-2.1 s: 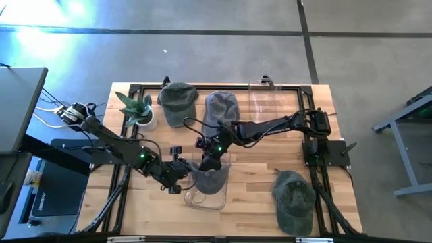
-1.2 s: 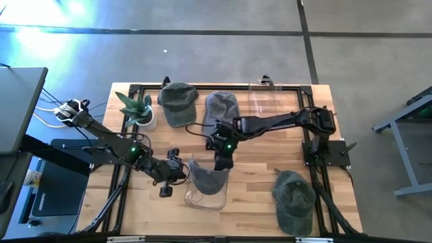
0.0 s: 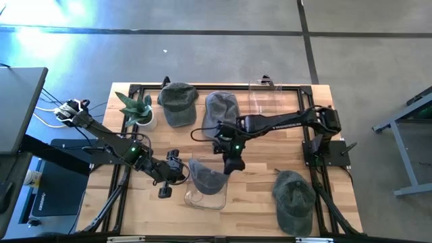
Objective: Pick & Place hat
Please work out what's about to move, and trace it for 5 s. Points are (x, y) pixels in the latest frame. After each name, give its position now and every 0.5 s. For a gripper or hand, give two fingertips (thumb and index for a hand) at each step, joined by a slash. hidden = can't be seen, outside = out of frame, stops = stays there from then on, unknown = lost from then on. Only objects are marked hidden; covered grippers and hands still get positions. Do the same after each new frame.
dark green baseball cap: (294, 202) (294, 202) (294, 202) (294, 202) (292, 203) (289, 205) (271, 178) (271, 167) (270, 163) (268, 166) (265, 174)
robot's left gripper: (186, 179)/(186, 180) (184, 179)/(184, 179) (183, 169)/(183, 169) (183, 169)/(183, 170) (189, 160)/(189, 160) (206, 150)/(206, 150) (234, 134)/(234, 135) (264, 142)/(264, 151) (270, 146)/(269, 160) (269, 160)/(267, 167) (267, 173)/(266, 173)
robot's right gripper: (225, 177)/(225, 177) (228, 149)/(228, 149) (274, 176)/(274, 173) (305, 188)/(306, 177) (306, 193)/(306, 181) (297, 195)/(297, 194) (287, 179)/(287, 179) (277, 161)/(277, 161) (276, 160)/(276, 159) (279, 161)/(279, 161) (293, 176)/(292, 175)

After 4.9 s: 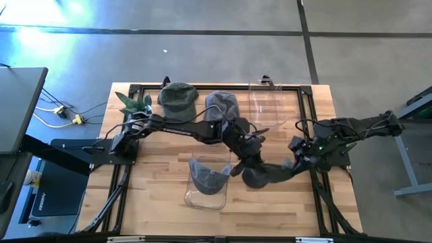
dark green baseball cap: (266, 173) (262, 175) (263, 171) (266, 170) (267, 169) (270, 172) (274, 175) (273, 175) (274, 179) (271, 180) (273, 176)
robot's left gripper: (266, 172)/(266, 173) (266, 172)/(266, 172) (269, 158)/(269, 158) (272, 157)/(270, 159) (273, 157)/(266, 165) (267, 166)/(260, 171) (274, 157)/(268, 164) (278, 154)/(274, 167) (266, 175)/(262, 178) (266, 176)/(266, 176) (269, 167)/(268, 167)
robot's right gripper: (292, 175)/(292, 175) (289, 174)/(283, 168) (295, 183)/(288, 179) (291, 176)/(291, 176) (288, 172)/(288, 172) (294, 177)/(294, 177) (295, 175)/(295, 175) (289, 173)/(289, 173) (296, 171)/(296, 171) (297, 175)/(296, 175) (303, 185)/(294, 183)

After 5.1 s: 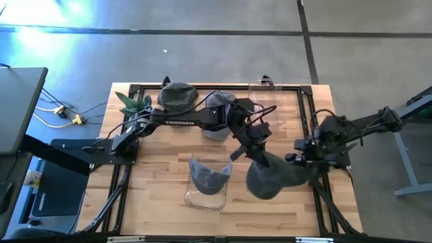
dark green baseball cap: (274, 175) (264, 173) (268, 170) (270, 170) (269, 167) (267, 131) (265, 100) (264, 95) (265, 97) stops
hand on the left: outside outside outside outside outside outside outside outside outside (240, 242)/(245, 234) (248, 242)/(254, 229)
robot's left gripper: (269, 167)/(269, 167) (268, 164)/(268, 164) (268, 164)/(268, 164) (269, 163)/(269, 164) (253, 137)/(251, 140) (228, 114)/(226, 117) (227, 98)/(224, 101) (228, 96)/(226, 100) (243, 87)/(243, 92) (256, 85)/(256, 93) (263, 84)/(264, 97)
robot's right gripper: (311, 186)/(302, 185) (290, 178)/(282, 174) (289, 171)/(279, 166) (285, 168)/(284, 168) (277, 170)/(277, 170) (272, 131)/(272, 131) (261, 90)/(261, 90) (263, 92)/(263, 92) (263, 94)/(263, 93) (265, 98)/(264, 91) (269, 102)/(269, 93)

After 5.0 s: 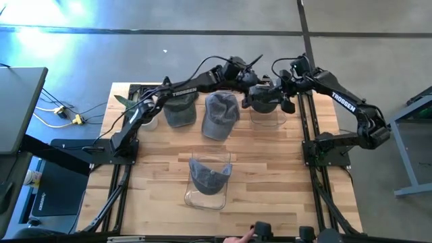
dark green baseball cap: (265, 99) (267, 101) (267, 102) (266, 102) (265, 102) (265, 101) (266, 100) (266, 99) (267, 100) (267, 103) (269, 107)
hand on the left: (248, 242)/(254, 229) (246, 242)/(253, 232) (243, 242)/(250, 237) (242, 242)/(248, 238) (241, 242)/(247, 234) (239, 241)/(243, 231) (237, 241)/(240, 229) outside outside outside outside
hand on the right: outside outside outside outside outside outside outside (302, 232)/(320, 225) (306, 233)/(321, 221) (316, 237)/(326, 225) (327, 242)/(333, 236)
robot's left gripper: (263, 84)/(264, 97) (263, 92)/(263, 105) (263, 99)/(263, 105) (261, 96)/(261, 96) (259, 94)/(260, 99) (256, 85)/(259, 92) (251, 82)/(253, 89) (254, 82)/(256, 89) (262, 105)/(262, 112) (266, 99)/(268, 107) (262, 92)/(263, 100)
robot's right gripper: (269, 102)/(269, 93) (268, 102)/(267, 95) (272, 104)/(272, 97) (278, 98)/(278, 96) (274, 88)/(275, 85) (279, 93)/(282, 86) (277, 93)/(282, 88) (266, 72)/(270, 71) (269, 80)/(269, 80) (271, 93)/(271, 93) (270, 94)/(270, 94)

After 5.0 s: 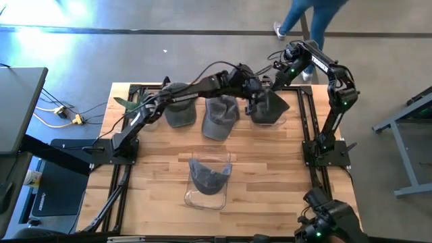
dark green baseball cap: (269, 107) (269, 107) (269, 108) (269, 110) (268, 111) (267, 110) (267, 111) (266, 111) (266, 111) (263, 106) (259, 102)
robot's left gripper: (263, 92)/(264, 100) (261, 83)/(262, 91) (268, 88)/(268, 101) (266, 100)/(265, 111) (262, 105)/(262, 107) (259, 102)/(259, 102) (259, 104)/(258, 109) (260, 104)/(257, 113) (256, 106)/(255, 109) (254, 98)/(254, 98) (258, 90)/(258, 91)
robot's right gripper: (270, 94)/(270, 94) (270, 94)/(270, 94) (271, 92)/(271, 92) (274, 92)/(274, 92) (280, 97)/(281, 93) (273, 108)/(274, 103) (268, 107)/(268, 107) (271, 107)/(270, 106) (272, 109)/(272, 109) (271, 102)/(272, 98) (268, 88)/(272, 80)

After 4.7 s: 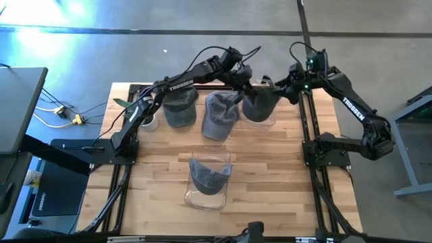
hand on the left: outside outside outside (237, 238)/(242, 227) (234, 241)/(239, 231) outside outside outside outside (198, 240)/(205, 227) (194, 242)/(202, 233)
robot's left gripper: (257, 94)/(257, 94) (259, 91)/(259, 92) (259, 89)/(259, 90) (256, 90)/(256, 95) (250, 80)/(251, 88) (245, 89)/(246, 96) (239, 85)/(241, 92) (210, 86)/(213, 91) (219, 92)/(221, 98) (222, 98)/(223, 105) (220, 104)/(220, 105)
robot's right gripper: (271, 92)/(273, 85) (262, 87)/(265, 78) (262, 97)/(262, 94) (264, 97)/(264, 96) (267, 86)/(267, 86) (264, 86)/(265, 85) (268, 82)/(273, 74) (260, 92)/(264, 84) (259, 104)/(264, 96) (258, 105)/(263, 98) (252, 104)/(257, 97)

